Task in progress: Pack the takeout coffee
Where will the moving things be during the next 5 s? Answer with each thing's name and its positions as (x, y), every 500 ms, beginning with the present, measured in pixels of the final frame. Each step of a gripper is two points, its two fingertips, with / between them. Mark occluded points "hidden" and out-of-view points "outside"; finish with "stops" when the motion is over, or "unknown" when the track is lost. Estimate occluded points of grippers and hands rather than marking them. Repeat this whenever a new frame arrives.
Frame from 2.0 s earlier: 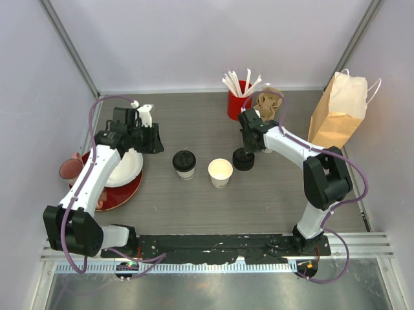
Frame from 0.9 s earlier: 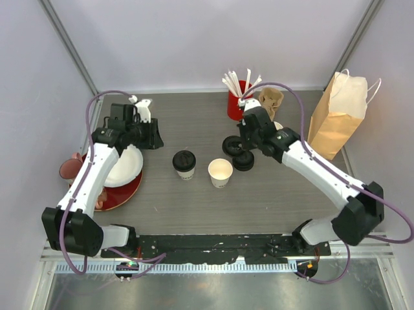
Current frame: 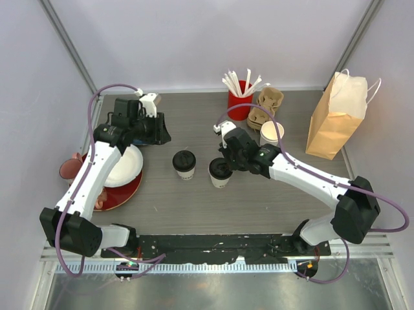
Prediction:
robot's left gripper: (162, 137)/(170, 138) (162, 138)/(170, 139) (162, 138)/(170, 139) (162, 138)/(170, 140) (162, 139)/(170, 140) (162, 139)/(170, 140) (169, 142)/(177, 144) (203, 154)/(209, 156) (208, 167)/(214, 168) (210, 170)/(215, 170) (212, 170)/(216, 171)

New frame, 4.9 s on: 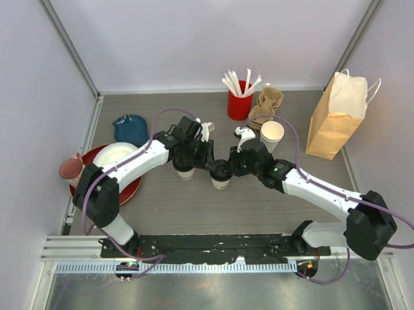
robot's left gripper: (212, 170)/(216, 171) (212, 170)/(216, 170) (208, 169)/(214, 171) (203, 163)/(211, 166) (197, 162)/(205, 164) (202, 164)/(210, 167) (203, 166)/(209, 167) (202, 171)/(208, 172) (204, 171)/(209, 172) (206, 172)/(210, 173) (207, 173)/(210, 173)
robot's right gripper: (226, 168)/(230, 167) (227, 168)/(230, 167) (224, 168)/(229, 166) (221, 165)/(223, 163) (215, 162)/(217, 158) (213, 166)/(217, 155) (222, 156)/(231, 153) (222, 168)/(228, 167) (221, 171)/(226, 170) (224, 174)/(227, 174) (225, 175)/(227, 176)

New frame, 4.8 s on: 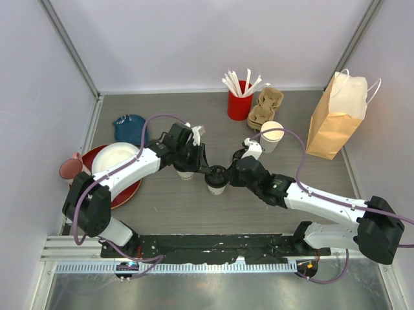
black cup lid: (216, 176) (215, 174) (216, 173) (217, 169) (217, 163) (217, 156) (217, 153) stops
white paper cup: (216, 181) (215, 179) (216, 178) (216, 175) (216, 170) (216, 165) (216, 160) stops
robot's left gripper: (207, 173)/(210, 173) (206, 170)/(209, 170) (205, 161)/(212, 163) (182, 145)/(194, 149) (169, 146)/(182, 150) (167, 146)/(181, 150) (167, 146)/(181, 150) (167, 146)/(181, 150) (167, 146)/(181, 151) (165, 145)/(180, 150) (158, 145)/(175, 150)
robot's right gripper: (225, 176)/(227, 176) (224, 173)/(226, 173) (226, 171)/(228, 171) (225, 168)/(227, 168) (225, 160)/(226, 160) (227, 152)/(228, 152) (226, 151)/(226, 151) (225, 147)/(226, 146) (221, 149)/(231, 145) (246, 111)/(260, 109) (291, 90)/(309, 92)

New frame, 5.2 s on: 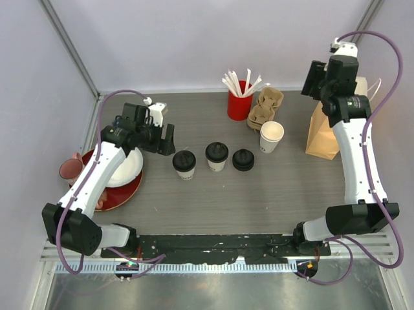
brown paper bag: (338, 116) (338, 116) (337, 117) (302, 120) (257, 124) (222, 138) (205, 170) (190, 188) (184, 185) (183, 180) (183, 161)
robot's left gripper: (157, 146)/(174, 150) (157, 146)/(174, 150) (157, 146)/(174, 150) (157, 145)/(174, 150) (151, 136)/(169, 140) (142, 115)/(161, 119) (147, 122)/(164, 126) (151, 134)/(166, 143) (165, 149)/(175, 165) (167, 168)/(167, 169) (162, 151)/(163, 152)
robot's right gripper: (307, 86)/(327, 89) (322, 100)/(343, 105) (327, 109)/(328, 109) (355, 89)/(355, 89) (309, 97)/(309, 97) (263, 154)/(263, 154) (230, 183)/(230, 183) (210, 186)/(210, 186) (207, 191)/(207, 191) (206, 193)/(205, 191) (201, 193)/(201, 169)

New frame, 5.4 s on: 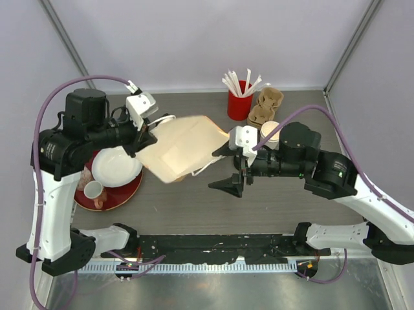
black cup lid: hidden hidden (226, 116) (219, 114) (212, 111) (210, 110) (212, 110) (213, 111) (214, 113) (214, 114) (218, 114)
white paper cup: hidden hidden (221, 126) (215, 124) (210, 122) (208, 121) (209, 121) (210, 122) (213, 124) (216, 126) (221, 126)
white coffee cup with black lid: hidden hidden hidden hidden (191, 115) (191, 115) (193, 115) (193, 115) (194, 115) (195, 115) (202, 115)
brown paper bag: (183, 148) (177, 143) (171, 138) (171, 140) (171, 142) (164, 140) (160, 141) (157, 143) (157, 143) (158, 143) (162, 143)
white wrapped straw: (252, 92) (252, 92) (252, 92) (252, 92) (252, 92) (251, 92) hidden hidden hidden (224, 96) (224, 96)
robot's left gripper: (156, 138)/(157, 139) (144, 136)/(145, 136) (149, 134)/(150, 135) (148, 132)/(148, 133) (158, 140)/(158, 140) (148, 135)/(149, 135) (144, 138)/(145, 138) (142, 139)/(143, 139) (143, 138)/(143, 138) (144, 138)/(144, 138) (133, 132)/(147, 133)
robot's right gripper: (209, 183)/(212, 154) (206, 166)/(219, 145) (267, 101)/(283, 103) (281, 93)/(291, 96) (275, 96)/(284, 99) (254, 83)/(269, 85) (208, 99)/(225, 99) (206, 104)/(223, 105) (205, 122)/(224, 122) (208, 125)/(224, 125) (211, 131)/(227, 128)

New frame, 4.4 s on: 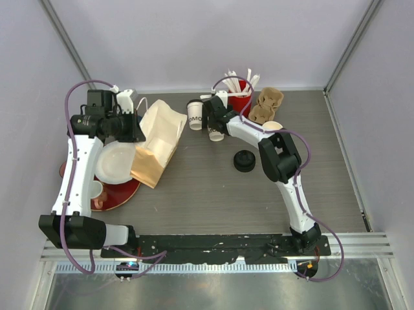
black cup lid: (214, 114) (217, 114) (217, 115) (210, 124) (205, 139) (202, 144) (201, 144) (200, 145) (197, 146) (224, 151) hidden
white paper cup: (215, 126) (221, 126) (222, 125) (218, 129) (214, 142) (211, 146) (211, 146) (210, 147) (208, 147) (232, 156) hidden
white coffee cup with black lid: (195, 115) (201, 115) (206, 114) (207, 114) (206, 114) (202, 114) stops
brown paper bag: (157, 143) (161, 143) (175, 155) (194, 174) stops
robot's left gripper: (144, 138)/(144, 138) (135, 134)/(147, 134) (127, 116)/(146, 118) (163, 117)/(179, 126) (181, 126)/(187, 132) (188, 135)/(187, 151) (193, 145)/(192, 155) (193, 152)/(193, 155) (192, 154)/(192, 154) (216, 155)/(216, 155) (263, 181)/(263, 182)
robot's right gripper: (207, 124)/(223, 124) (211, 132)/(227, 129) (213, 121)/(230, 112) (211, 139)/(221, 119) (208, 155)/(215, 133) (205, 159)/(209, 138) (205, 159)/(208, 138) (203, 160)/(206, 140) (204, 157)/(212, 135) (257, 119)/(281, 113) (317, 108)/(344, 118)

